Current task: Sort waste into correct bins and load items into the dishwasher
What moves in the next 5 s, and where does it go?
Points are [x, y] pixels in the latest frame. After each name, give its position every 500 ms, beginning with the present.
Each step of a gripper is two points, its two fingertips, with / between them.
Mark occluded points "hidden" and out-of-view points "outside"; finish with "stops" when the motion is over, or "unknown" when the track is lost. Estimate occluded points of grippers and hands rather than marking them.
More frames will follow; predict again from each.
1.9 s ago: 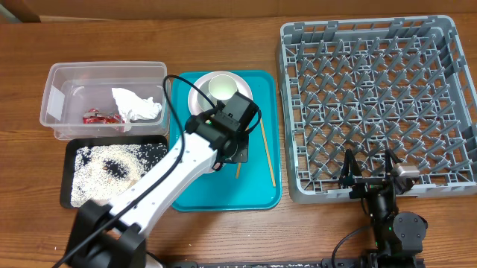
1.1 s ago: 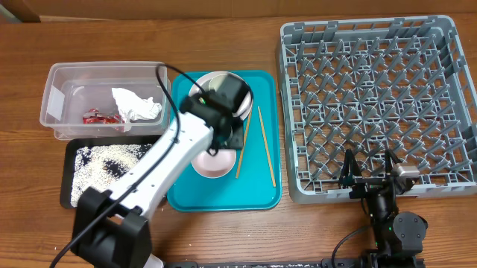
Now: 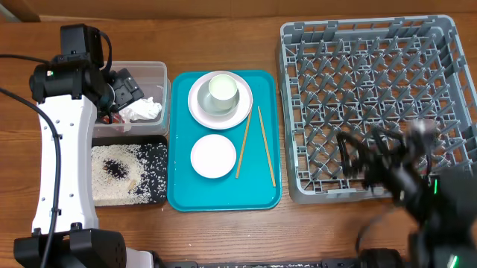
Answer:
robot's right gripper: [337, 130]/[369, 124] [248, 125]/[275, 127] [220, 135]/[249, 130] [244, 126]/[249, 126] [242, 134]/[249, 134] [238, 131]/[250, 132] [235, 129]/[250, 130] [229, 125]/[259, 128] [238, 127]/[254, 130] [241, 131]/[254, 134] [241, 132]/[250, 134]

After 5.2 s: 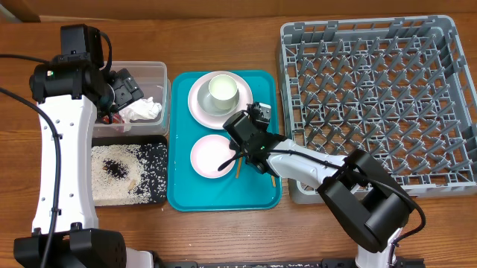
wooden chopstick: [244, 142] [244, 142] [248, 141] [251, 140] [257, 130] [268, 118] [291, 115] [310, 112] [313, 112] [322, 110] [321, 115]
robot's right gripper: [242, 132]/[248, 134] [246, 135]/[250, 136] [251, 136]/[253, 136] [252, 136]/[253, 136] [254, 136]/[254, 136] [271, 113]/[272, 112] [312, 105]/[313, 105] [308, 109]/[309, 108] [311, 109]/[312, 109] [322, 106]/[323, 106] [320, 109]/[321, 109]

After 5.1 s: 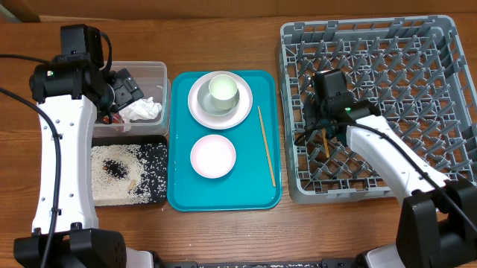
wooden chopstick: [320, 117] [312, 127] stops
robot's right gripper: [320, 111]/[320, 111] [319, 112]/[321, 111] [294, 108]/[299, 107] [275, 115]/[280, 114] [276, 128]/[281, 127] [273, 125]/[280, 123] [260, 143]/[269, 138] [260, 142]/[269, 136] [262, 143]/[271, 137] [260, 138]/[270, 132] [256, 138]/[267, 130]

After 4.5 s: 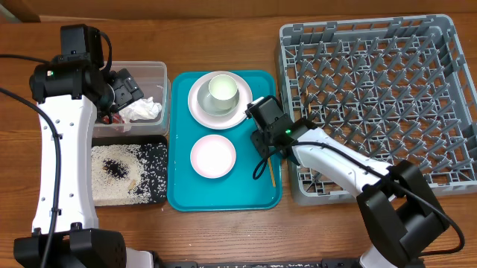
wooden chopstick: [266, 147] [266, 147] [266, 147] [266, 147] [264, 148] [261, 149] [259, 150] [259, 149] [262, 140] [279, 128] [303, 111]
robot's right gripper: [260, 138]/[270, 132] [256, 138]/[267, 130] [257, 142]/[268, 135] [256, 144]/[264, 138] [256, 147]/[264, 141] [256, 147]/[262, 144] [258, 146]/[259, 145] [260, 145]/[260, 145] [262, 137]/[262, 137] [268, 122]/[268, 122] [302, 106]/[303, 106]

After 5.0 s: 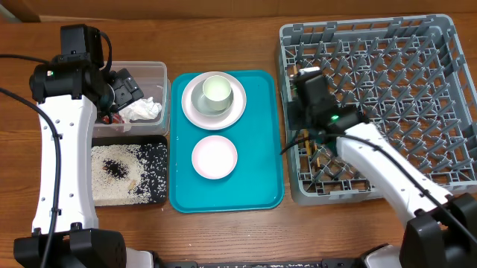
wooden chopstick: [303, 111] [322, 106] [325, 106] [324, 111] [324, 118] [323, 124] stops
robot's right gripper: [302, 106]/[303, 106] [323, 101]/[324, 101] [322, 101]/[323, 101] [322, 102]/[323, 102] [319, 105]/[324, 104] [307, 101]/[315, 100] [267, 111]/[276, 108] [228, 120]/[236, 115] [216, 100]/[228, 92] [201, 93]/[212, 85] [200, 98]/[211, 90]

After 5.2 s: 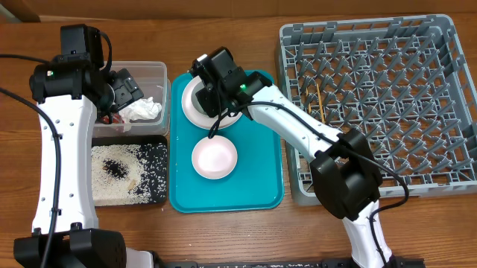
white cup: hidden hidden hidden hidden hidden [252, 52] [272, 45] [303, 36] [300, 46] [294, 52] [285, 54]
robot's right gripper: [201, 101]/[212, 94] [206, 105]/[213, 99] [208, 103]/[211, 101] [210, 102]/[210, 102] [212, 98]/[212, 98] [214, 72]/[215, 72] [298, 37]/[298, 37] [314, 33]/[314, 33] [314, 42]/[314, 42] [308, 46]/[308, 46] [296, 49]/[296, 49]

